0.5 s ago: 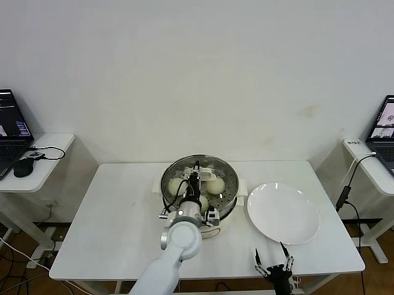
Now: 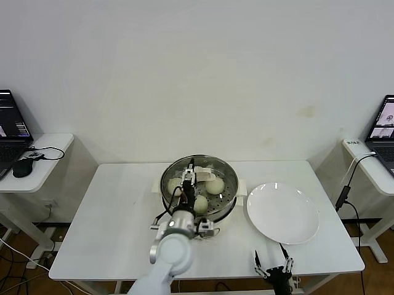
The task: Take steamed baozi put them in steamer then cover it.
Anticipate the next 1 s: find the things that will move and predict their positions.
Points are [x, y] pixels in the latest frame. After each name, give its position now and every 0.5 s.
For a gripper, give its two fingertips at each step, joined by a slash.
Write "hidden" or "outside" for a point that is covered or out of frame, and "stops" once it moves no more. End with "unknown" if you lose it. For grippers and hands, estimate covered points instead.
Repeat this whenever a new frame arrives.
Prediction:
robot's left gripper: [195, 159]/[197, 171] [160, 176]/[176, 193] [116, 213]/[145, 217]

